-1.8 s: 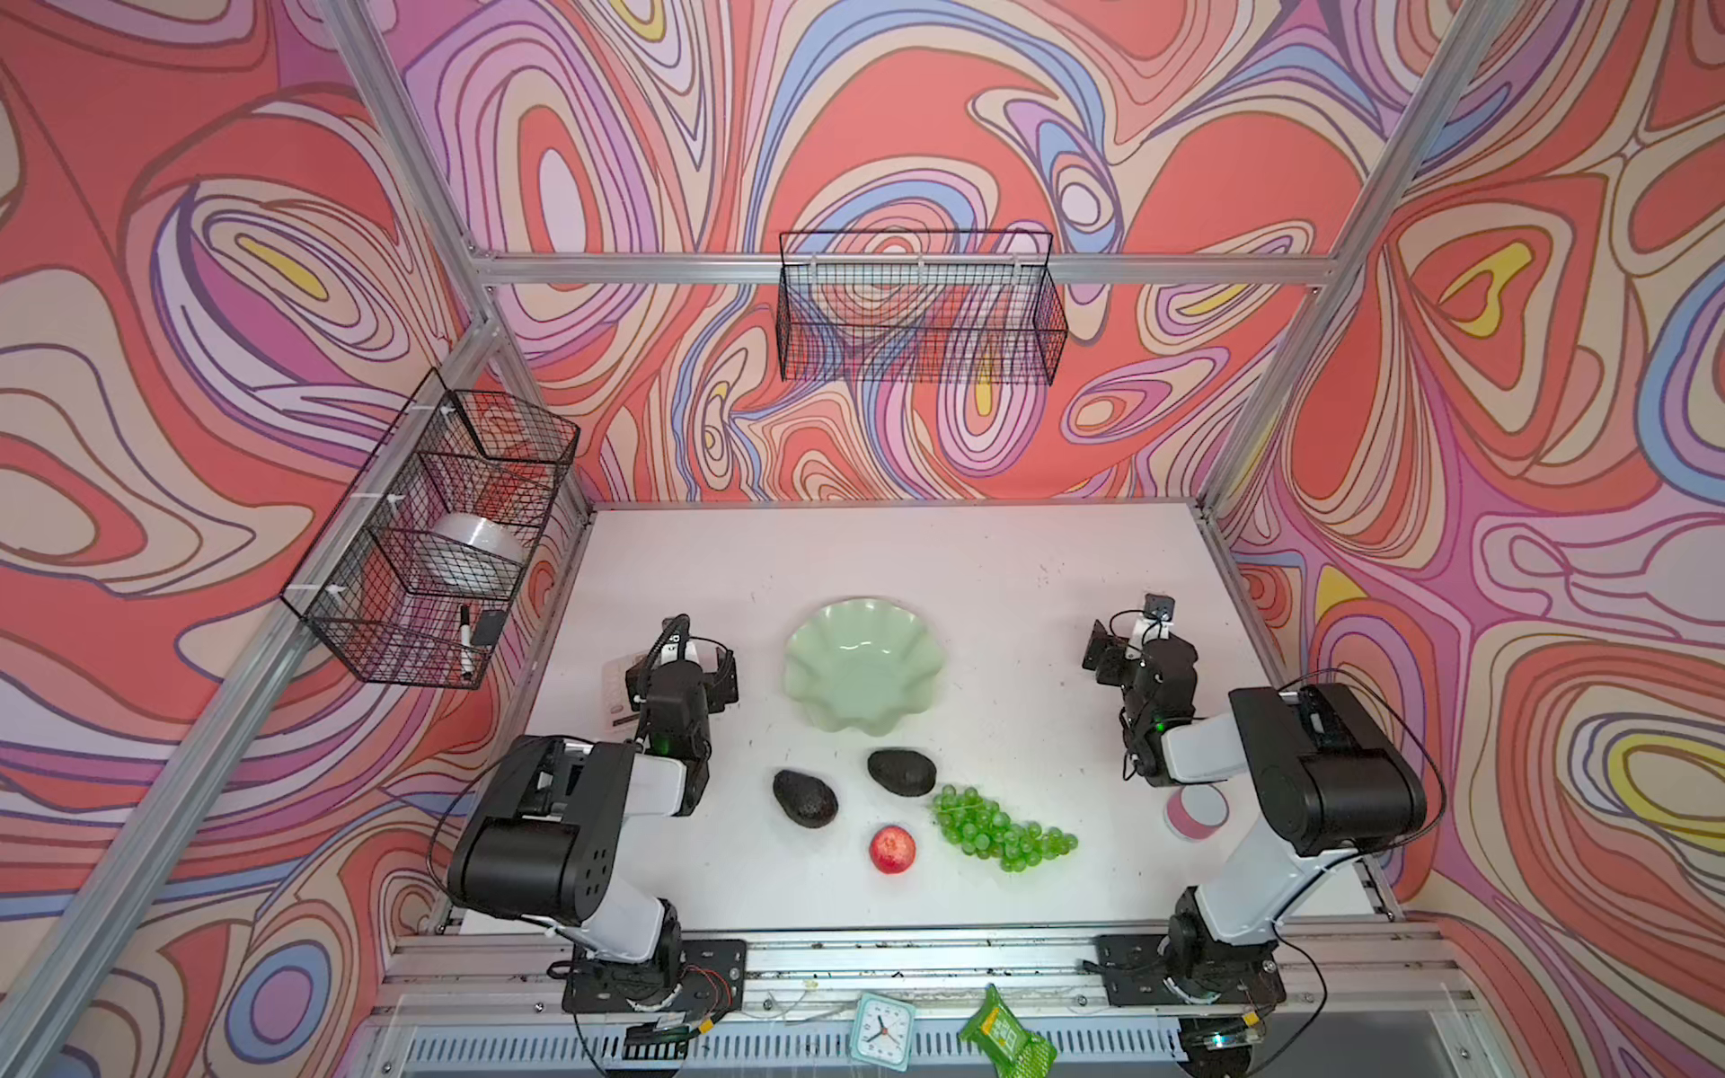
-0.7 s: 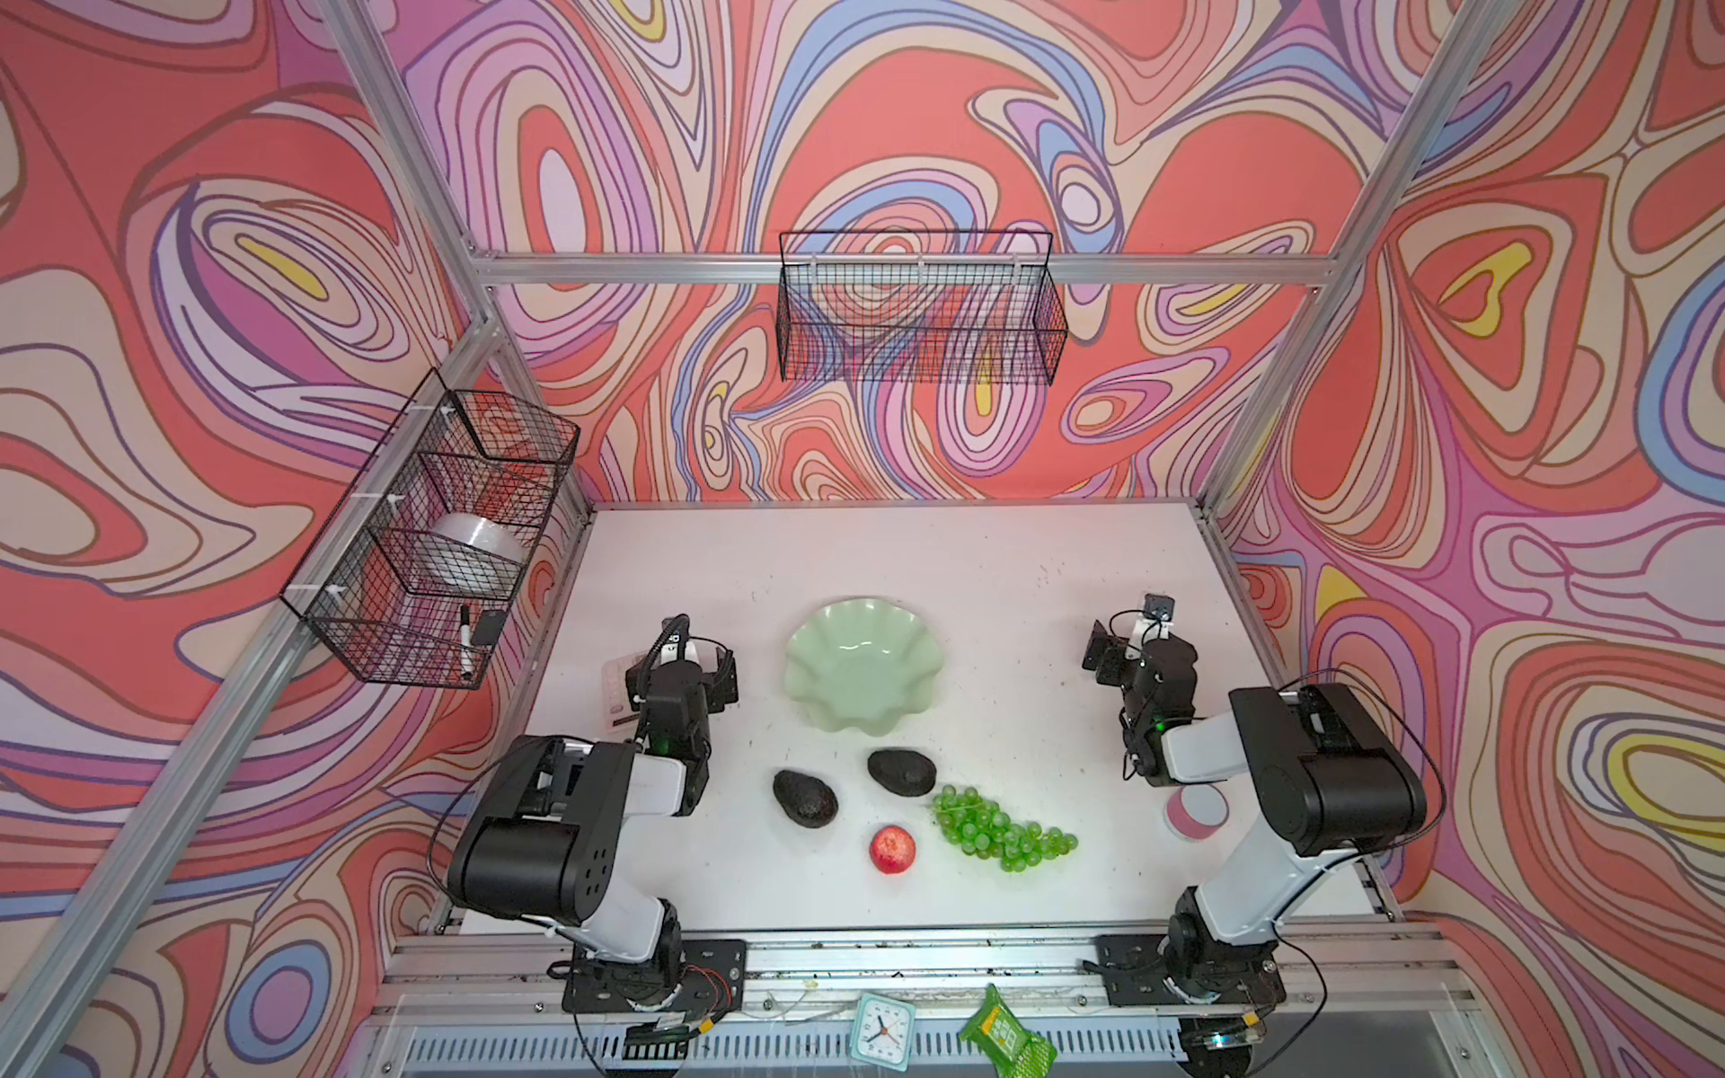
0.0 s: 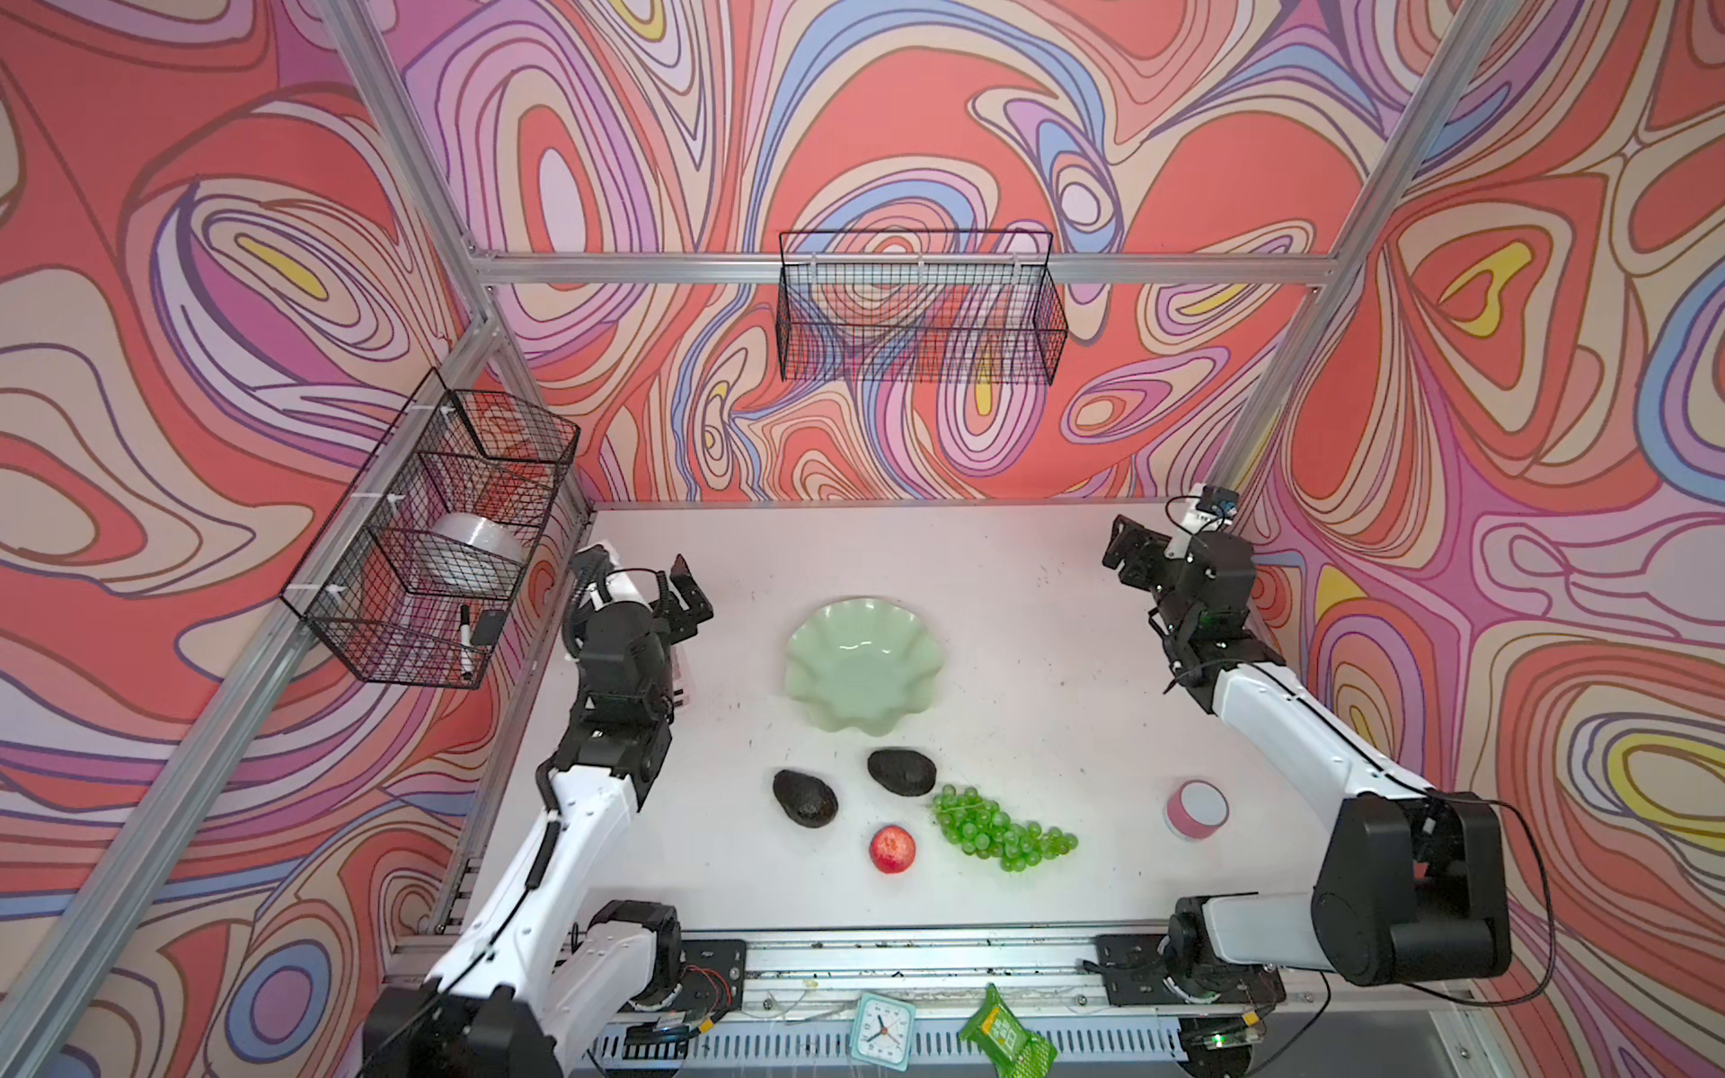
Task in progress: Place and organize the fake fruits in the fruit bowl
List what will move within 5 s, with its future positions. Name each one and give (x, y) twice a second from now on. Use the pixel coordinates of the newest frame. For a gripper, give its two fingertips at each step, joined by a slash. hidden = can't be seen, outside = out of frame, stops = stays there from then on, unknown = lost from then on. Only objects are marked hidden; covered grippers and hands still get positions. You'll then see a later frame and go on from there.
dark avocado: (903, 771) (903, 771) (903, 771) (898, 774) (916, 768) (878, 708) (851, 657) (859, 655) stops
robot's left gripper: (611, 590)/(683, 561) (591, 652)/(663, 619) (607, 661)/(679, 633) (607, 664)/(680, 635) (610, 666)/(683, 639) (613, 669)/(685, 642) (612, 676)/(684, 646) (614, 685)/(684, 654) (657, 734)/(711, 698) (721, 809)/(775, 778) (765, 811)/(822, 783)
robot's right gripper: (1115, 521)/(1176, 539) (976, 640)/(1026, 628) (917, 767)/(958, 731) (892, 797)/(923, 763) (898, 787)/(923, 761) (874, 703)/(905, 678) (854, 660)/(882, 640) (851, 667)/(878, 649) (845, 667)/(877, 646) (872, 591)/(926, 571) (912, 615)/(970, 597)

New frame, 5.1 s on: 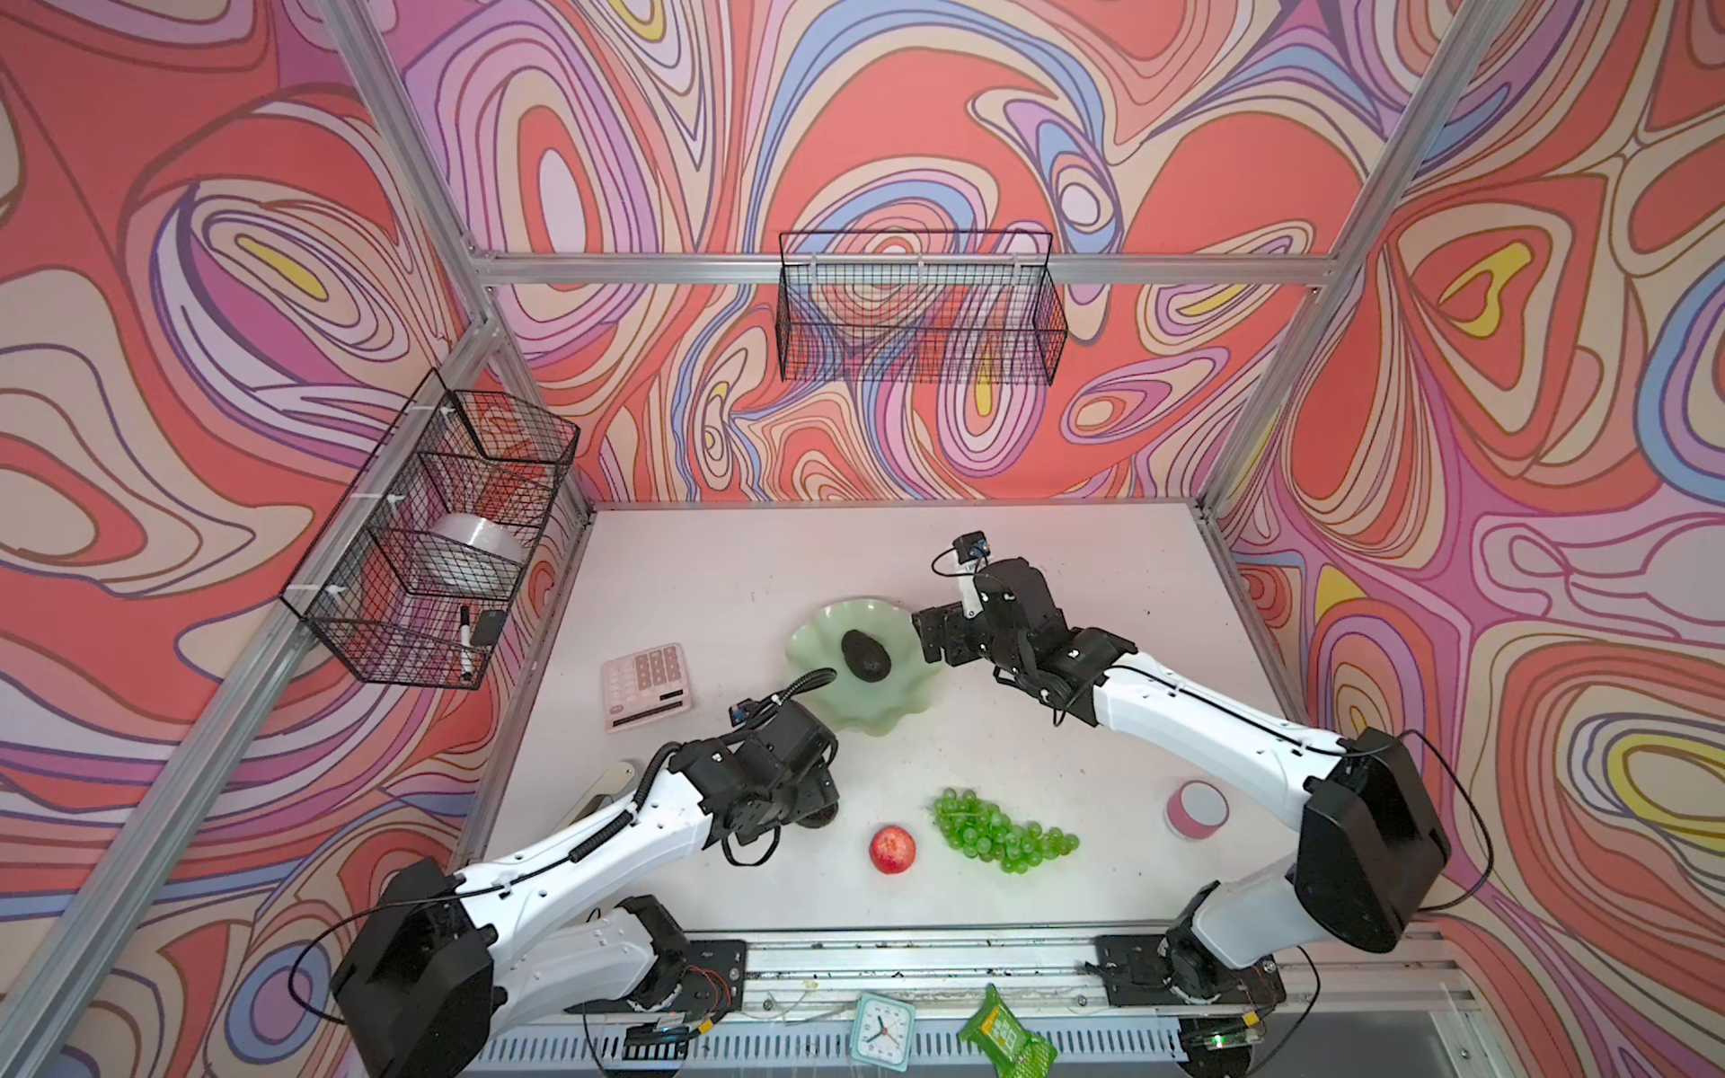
dark avocado: (809, 798) (800, 796) (790, 795) (809, 736) (829, 695) stops
robot's left gripper: (767, 810)/(824, 782) (785, 804)/(826, 785) (761, 797)/(797, 780) (789, 702)/(827, 692) (811, 683)/(846, 675) (825, 683)/(858, 675) (813, 678)/(864, 665) (699, 637)/(769, 609) (613, 677)/(687, 637) (608, 691)/(684, 651) (606, 702)/(680, 662)
robot's right gripper: (914, 617)/(973, 599) (919, 614)/(978, 596) (919, 614)/(978, 596) (924, 617)/(984, 601) (934, 631)/(994, 615) (936, 642)/(995, 626) (933, 677)/(985, 657) (878, 836)/(922, 792) (870, 873)/(912, 833) (878, 853)/(907, 829) (900, 652)/(931, 640)

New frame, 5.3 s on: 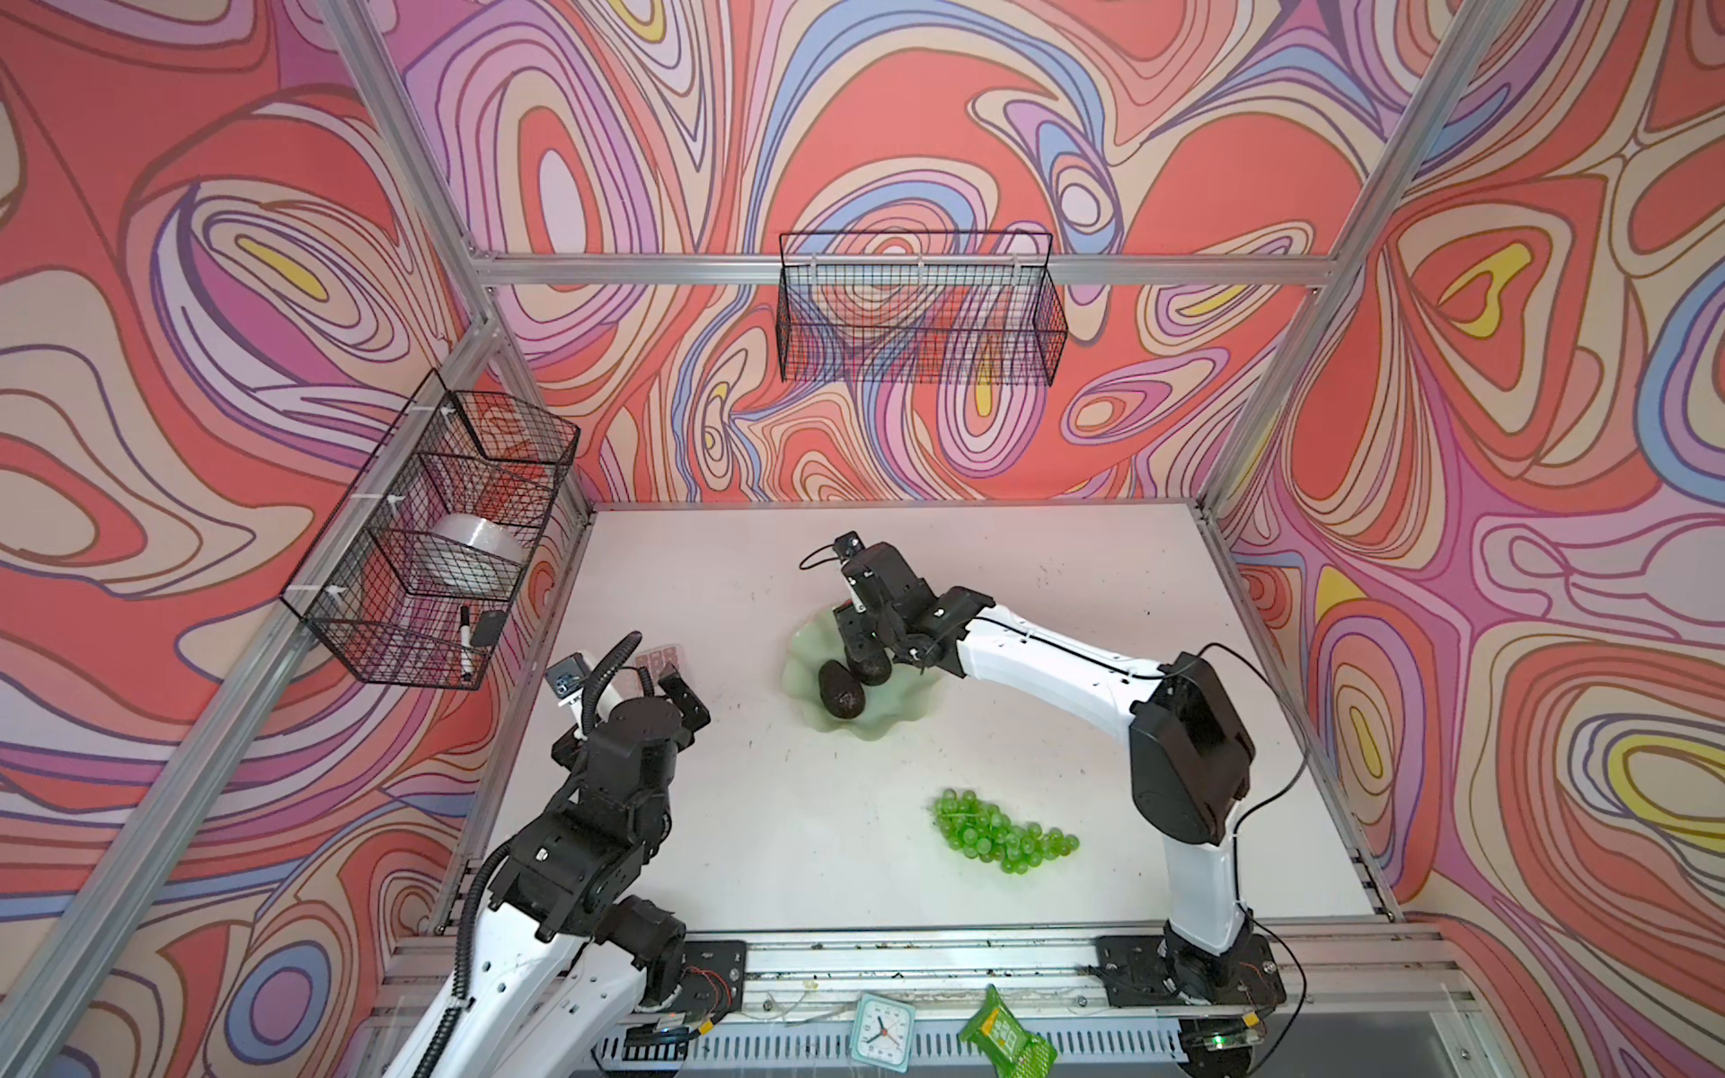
bunch of green grapes: (1000, 830) (1000, 830) (1000, 830) (1000, 830) (1000, 830) (1000, 830) (1001, 830) (1002, 820) (977, 804) (960, 800) (960, 800)
robot's left gripper: (597, 711)/(671, 667) (594, 719)/(667, 674) (592, 724)/(664, 678) (611, 717)/(684, 676) (634, 704)/(706, 667) stops
robot's right gripper: (841, 619)/(869, 605) (822, 637)/(847, 622) (810, 641)/(843, 620) (869, 637)/(916, 608) (943, 810)/(990, 775) (953, 829)/(1001, 799) (945, 837)/(989, 810) (951, 807)/(979, 795) (946, 717)/(972, 709) (923, 728)/(971, 701) (916, 786)/(961, 759)

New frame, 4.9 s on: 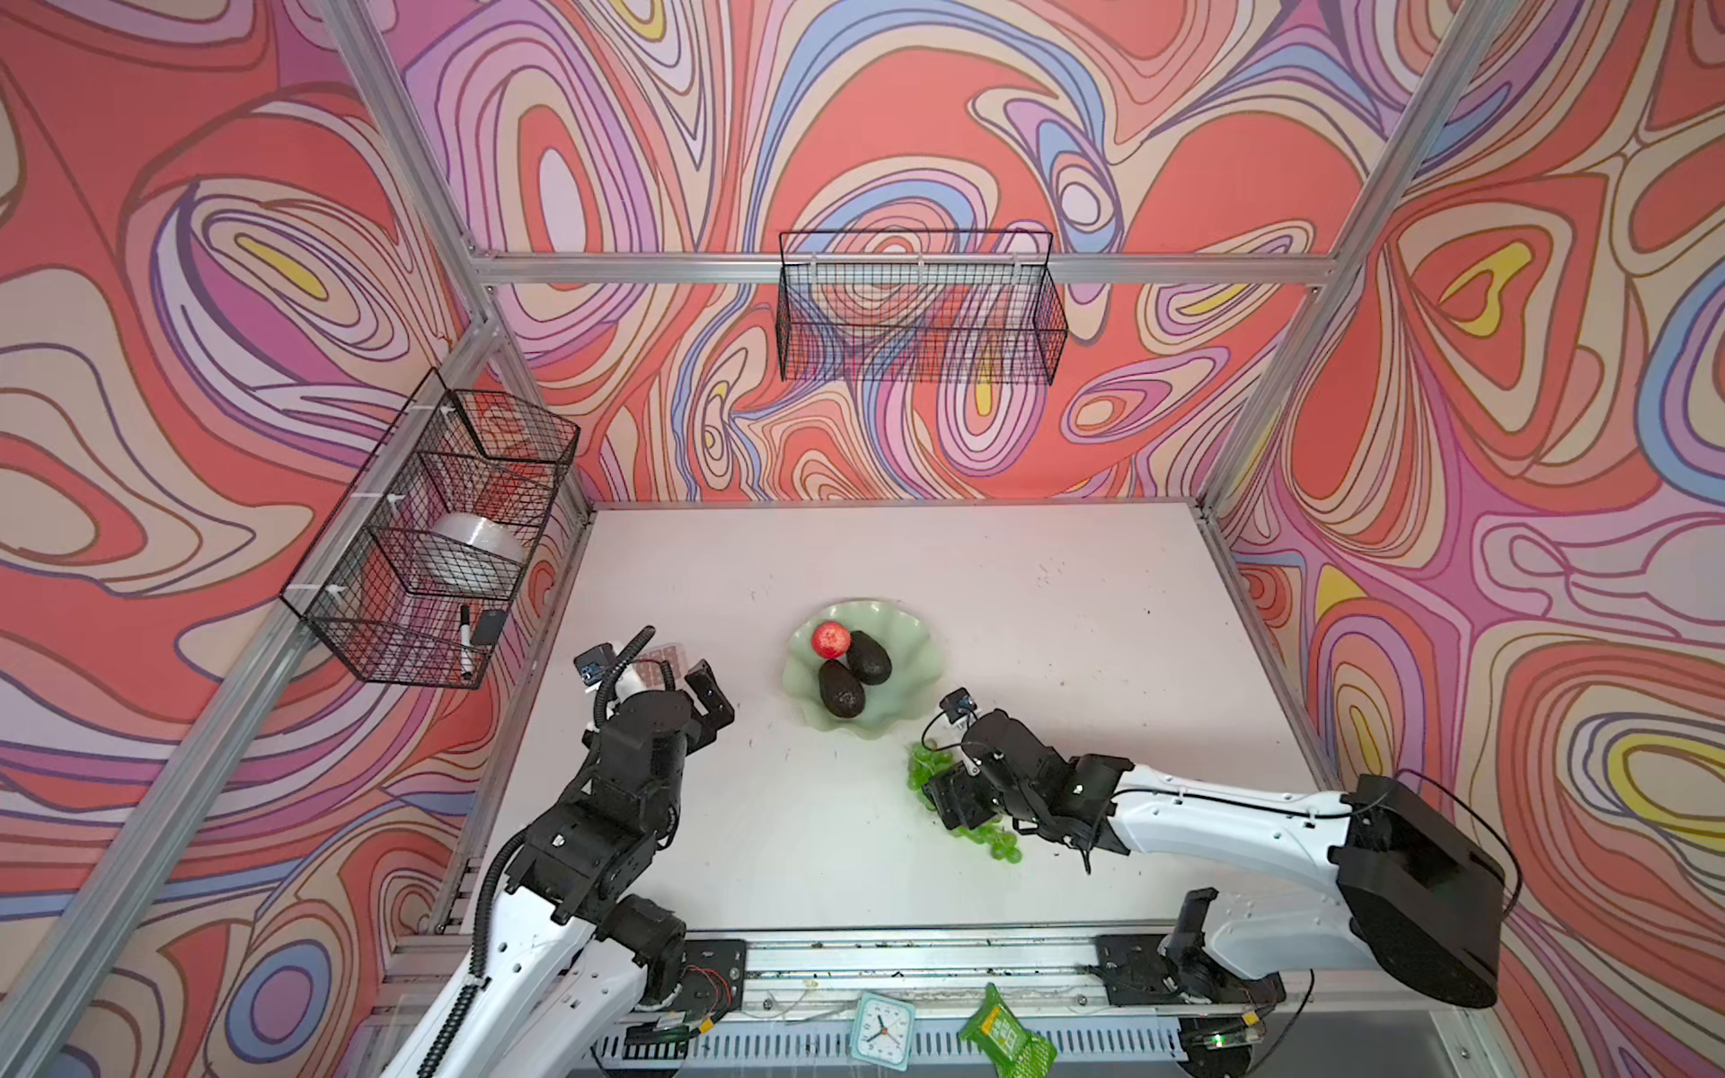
bunch of green grapes: (960, 800) (960, 801) (969, 804) (992, 811) (992, 810) (992, 802) (986, 765) (950, 708) (920, 669) (909, 664) (910, 659)
robot's left gripper: (634, 703)/(705, 666) (634, 703)/(705, 666) (633, 703)/(704, 666) (633, 703)/(704, 666) (633, 703)/(703, 666) (632, 704)/(703, 667) (631, 704)/(702, 667) (629, 704)/(701, 668) (617, 710)/(690, 673) (609, 713)/(682, 674) (600, 716)/(674, 676)
robot's right gripper: (924, 788)/(969, 760) (912, 792)/(954, 769) (933, 777)/(954, 768) (962, 742)/(994, 732) (955, 781)/(1005, 767) (960, 771)/(982, 767) (963, 728)/(977, 725) (933, 658)/(945, 655) (886, 621)/(897, 619) (882, 624)/(899, 622) (866, 616)/(917, 611)

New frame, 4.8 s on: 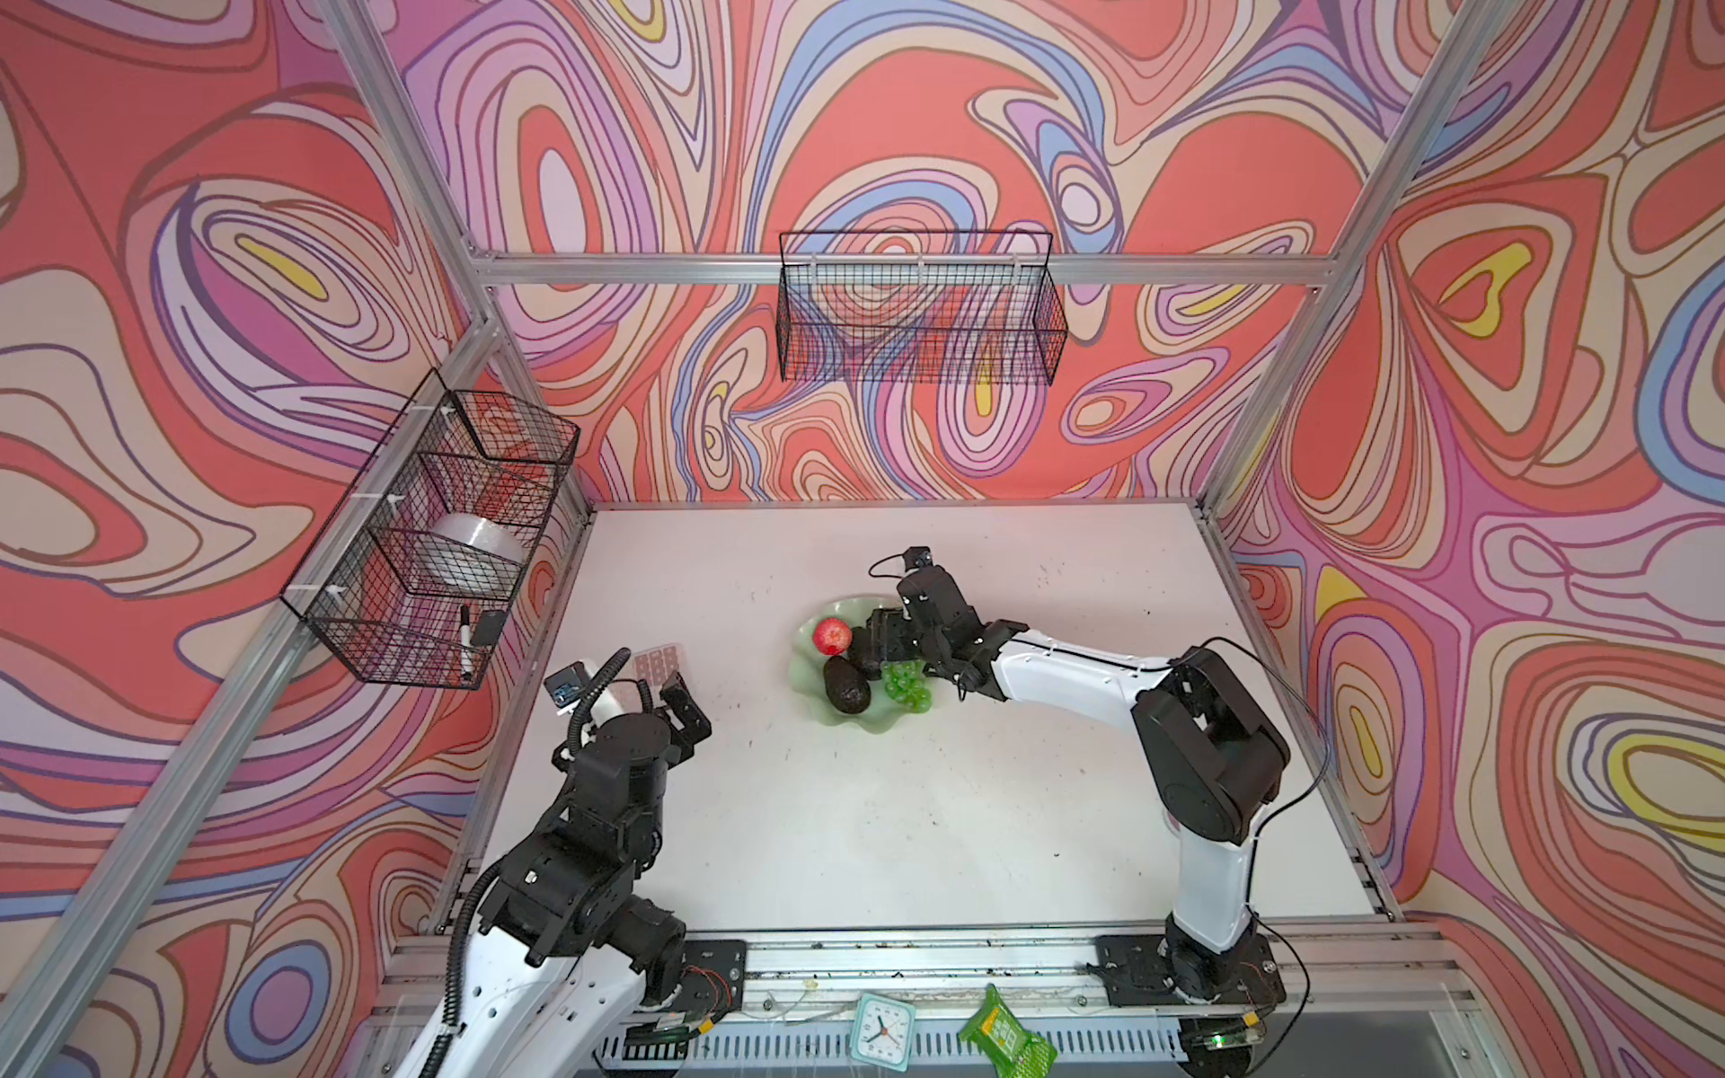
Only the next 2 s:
robot's left gripper: (602, 716)/(677, 676) (600, 708)/(675, 669) (607, 722)/(681, 700) (628, 688)/(696, 675) (646, 668)/(713, 659)
robot's right gripper: (868, 623)/(908, 619) (875, 592)/(933, 583) (1077, 612)/(1142, 618) (1100, 639)/(1163, 648) (1096, 621)/(1158, 629)

